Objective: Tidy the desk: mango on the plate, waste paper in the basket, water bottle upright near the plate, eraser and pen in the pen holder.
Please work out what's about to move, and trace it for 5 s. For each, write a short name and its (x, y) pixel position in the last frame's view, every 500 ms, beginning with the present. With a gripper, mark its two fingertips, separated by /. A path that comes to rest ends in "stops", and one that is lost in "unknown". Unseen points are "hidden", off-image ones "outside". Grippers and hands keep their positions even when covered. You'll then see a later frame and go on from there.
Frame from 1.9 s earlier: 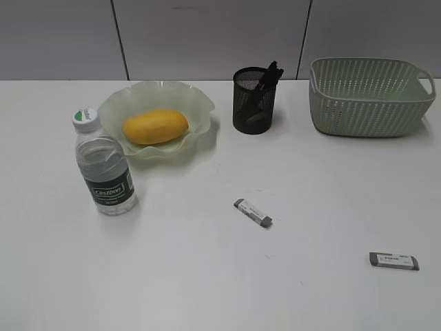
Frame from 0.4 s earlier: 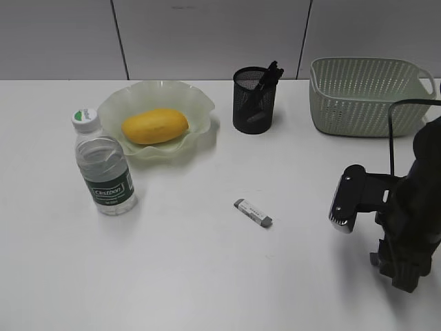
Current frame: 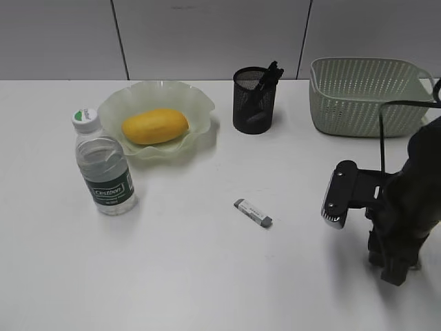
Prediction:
grey and white eraser: (396, 261) (398, 261) (318, 85) (292, 82) (267, 79) hidden hidden hidden hidden hidden hidden
robot's left gripper: outside outside outside outside outside outside outside outside outside (237, 148)/(240, 167) (286, 166)/(290, 184)
robot's right gripper: (381, 266)/(384, 243) (379, 260)/(380, 254) (313, 56)/(319, 54) (259, 27)/(265, 26) (247, 61)/(274, 55) (344, 78)/(375, 67) outside/(213, 20) outside stops

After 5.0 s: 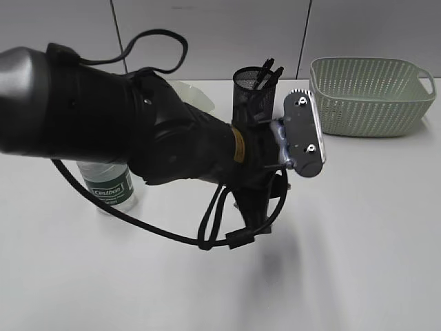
grey and white eraser: hidden (253, 213) (253, 213) hidden hidden (247, 212) (255, 84) (268, 64) (258, 77) hidden hidden
robot's left gripper: (286, 166)/(290, 184) (227, 181)/(231, 196) (255, 204)/(253, 221) (271, 199)/(270, 222) (263, 212)/(261, 234) (268, 206)/(268, 215) (284, 38)/(292, 45) (282, 12)/(290, 14) (266, 46)/(274, 49) (269, 29)/(288, 38) (196, 71)/(200, 73)

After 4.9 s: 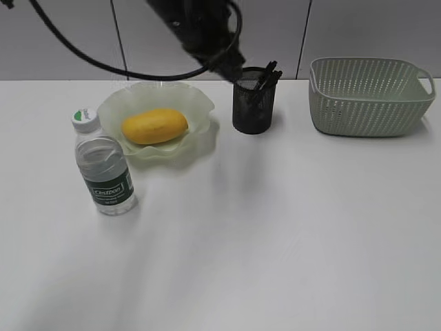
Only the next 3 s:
robot's left gripper: (214, 73)/(218, 77) (56, 21)/(56, 21) outside stops

